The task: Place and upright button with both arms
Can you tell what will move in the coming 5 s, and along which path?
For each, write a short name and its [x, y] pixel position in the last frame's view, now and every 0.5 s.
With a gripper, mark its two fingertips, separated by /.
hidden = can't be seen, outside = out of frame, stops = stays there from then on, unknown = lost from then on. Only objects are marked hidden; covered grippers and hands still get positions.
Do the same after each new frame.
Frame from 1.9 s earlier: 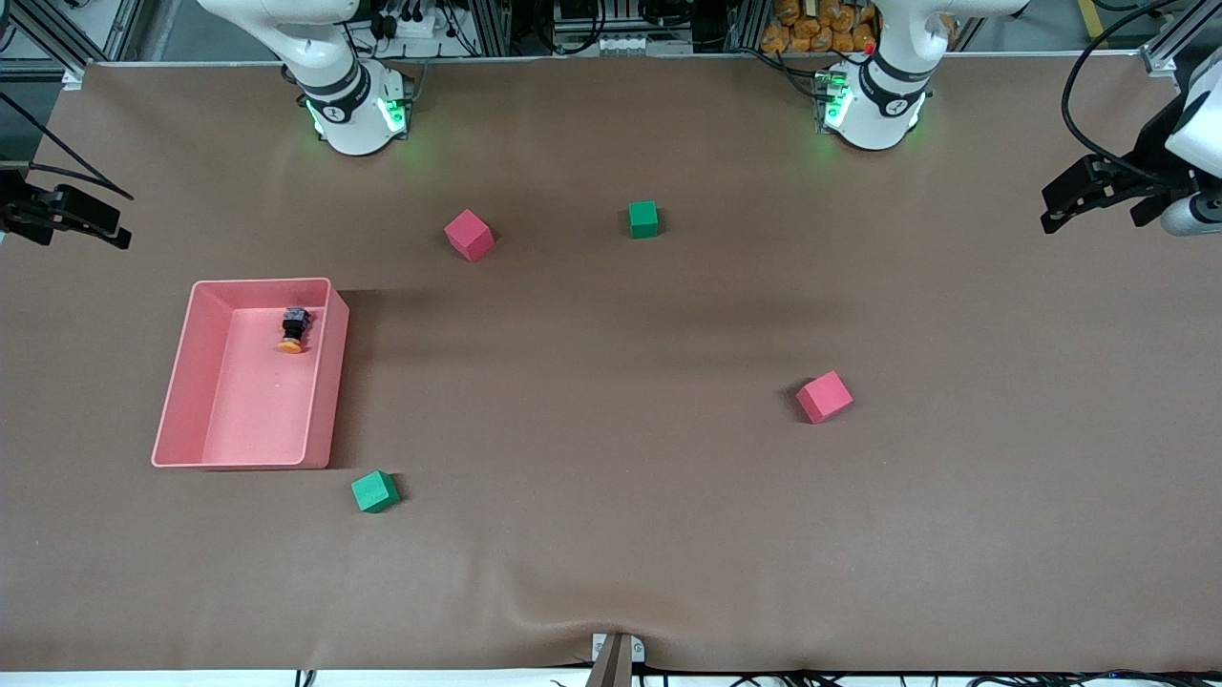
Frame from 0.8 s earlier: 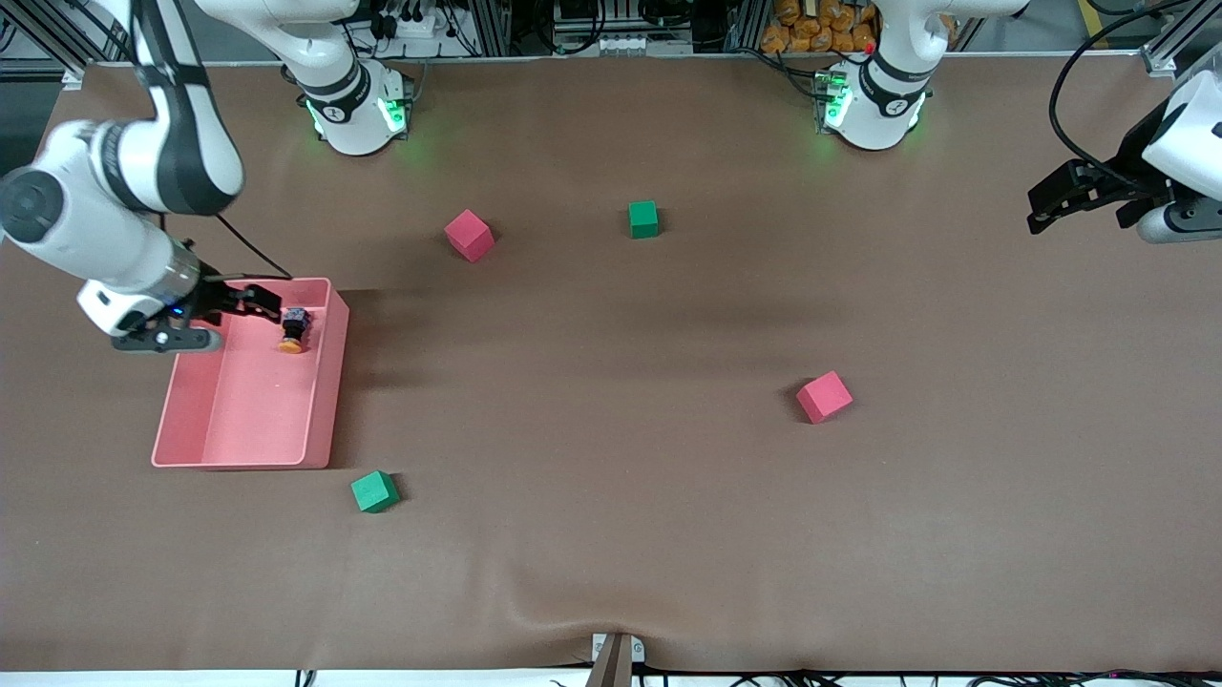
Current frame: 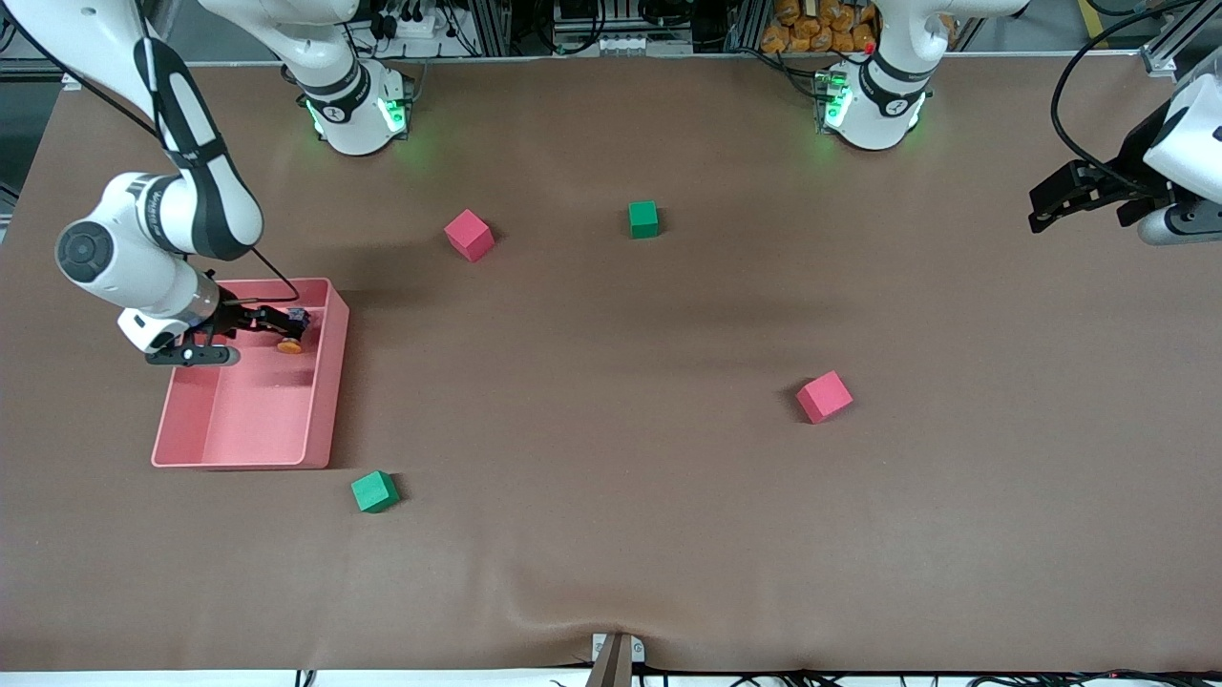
black push button with orange cap: [294, 330] [294, 330] [294, 330] [286, 328] [287, 322] [361, 310] [480, 320] [574, 334] [610, 338] [624, 340] [624, 340]
robot's left gripper: [1036, 226]/[1118, 219] [1034, 227]/[1115, 219] [1034, 227]/[1116, 219] [1034, 227]/[1116, 220] [1034, 227]/[1115, 220] [1032, 230]/[1113, 222] [1026, 229]/[1107, 223] [1017, 226]/[1098, 220] [992, 227]/[1073, 224] [946, 245]/[1023, 246] [913, 254]/[987, 259]
robot's right gripper: [233, 333]/[282, 332] [261, 328]/[307, 328] [275, 321]/[315, 322] [291, 322]/[311, 322] [266, 319]/[289, 314] [347, 304]/[372, 295] [463, 314]/[489, 312] [565, 331]/[589, 329] [610, 324]/[632, 325] [605, 340]/[646, 342] [537, 350]/[593, 355]

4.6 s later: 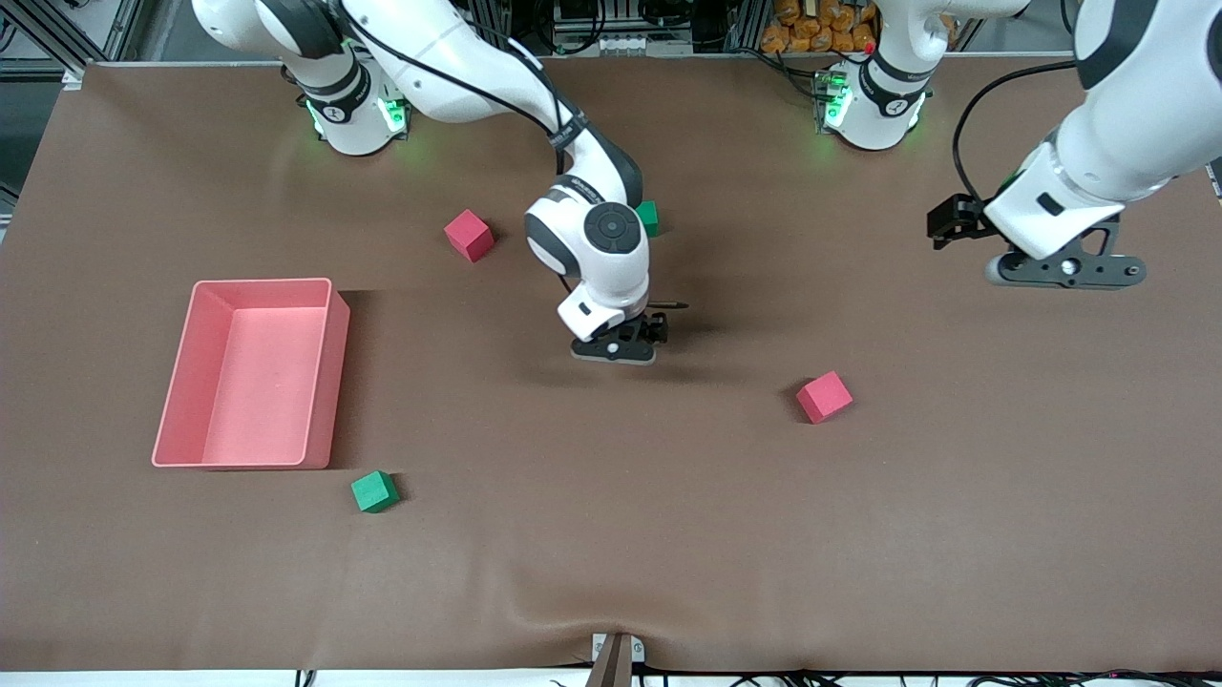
black push button with orange cap: [624, 340] [624, 340] [624, 340] [624, 340] [624, 340] hidden hidden hidden hidden hidden [592, 368]
robot's left gripper: [938, 243]/[1015, 246] [904, 259]/[978, 265] [815, 257]/[882, 261] [724, 266]/[788, 266] [643, 326]/[700, 320] [614, 338]/[665, 331] [607, 341]/[655, 332] [606, 336]/[646, 329] [615, 335]/[641, 331] [610, 340]/[633, 337] [589, 364]/[612, 359]
robot's right gripper: [597, 343]/[645, 347] [511, 348]/[570, 351] [373, 316]/[440, 309] [217, 266]/[289, 256] [109, 249]/[183, 244] [62, 245]/[137, 245] [64, 246]/[139, 246] [19, 239]/[102, 246] [4, 250]/[88, 262] [15, 253]/[97, 260] [51, 260]/[125, 262]

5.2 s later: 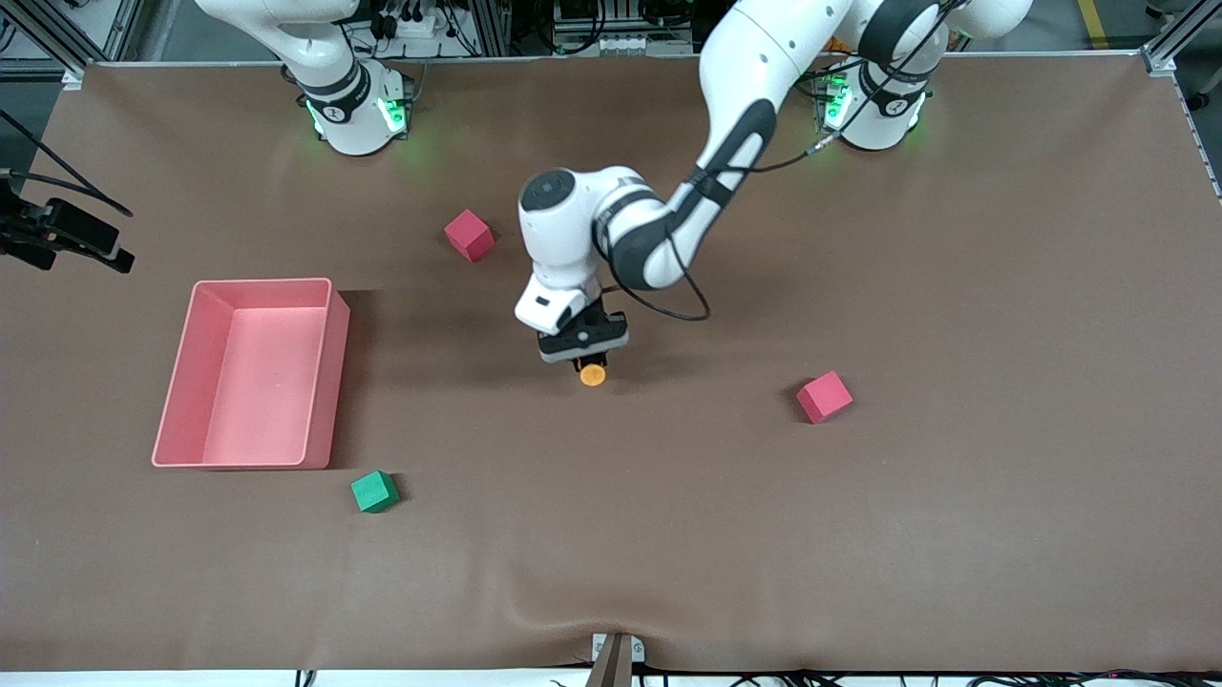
black push button with orange cap: [592, 368] [572, 366] [556, 364] [551, 361] [545, 357] [550, 357] [557, 357] stops
robot's left gripper: [578, 367]/[602, 362] [569, 380]/[594, 375] [546, 370]/[571, 366] [538, 370]/[564, 368] [536, 373]/[561, 371] [546, 375]/[570, 374] [555, 373]/[578, 372] [550, 362]/[589, 361] [523, 305]/[571, 296] [500, 239]/[556, 223] [572, 234]/[638, 211]
robot's right gripper: [55, 262]/[128, 265] [92, 275]/[163, 275] [61, 256]/[140, 258] [68, 226]/[148, 226] [50, 226]/[131, 228] [28, 223]/[108, 228] stops

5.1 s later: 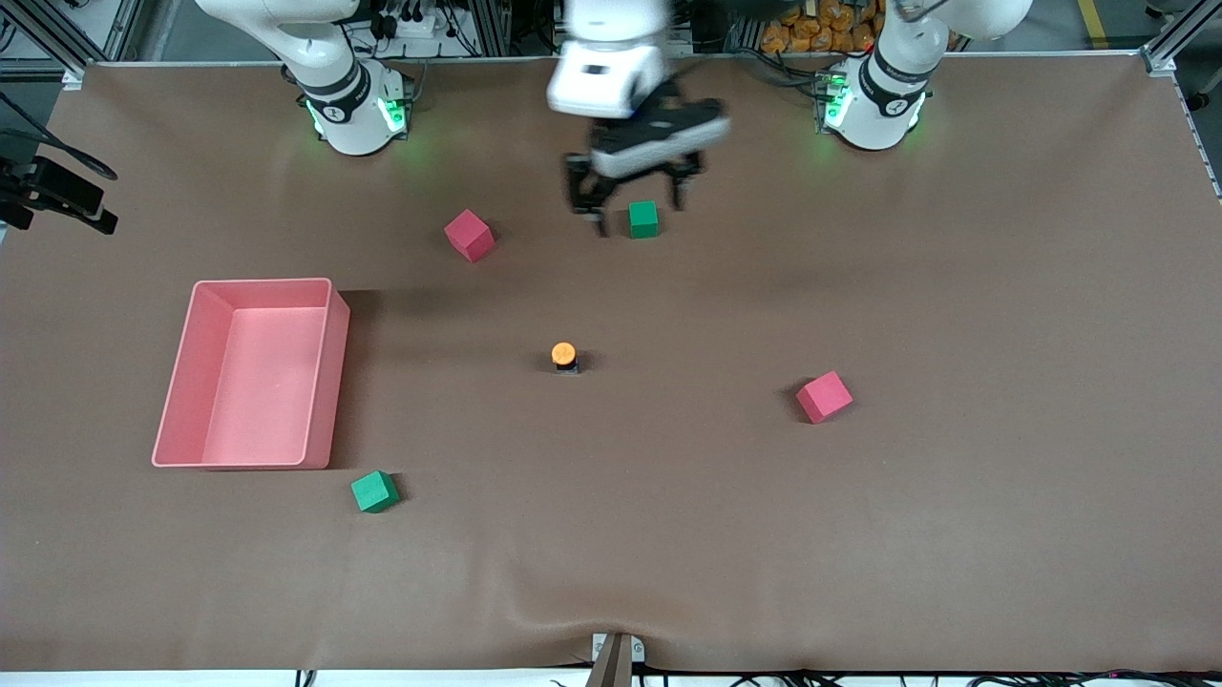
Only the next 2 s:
robot's left gripper: [605, 235]/[673, 210] [787, 246]/[860, 217] [890, 239]/[971, 217] [968, 223]/[1053, 215] [1018, 210]/[1098, 210]

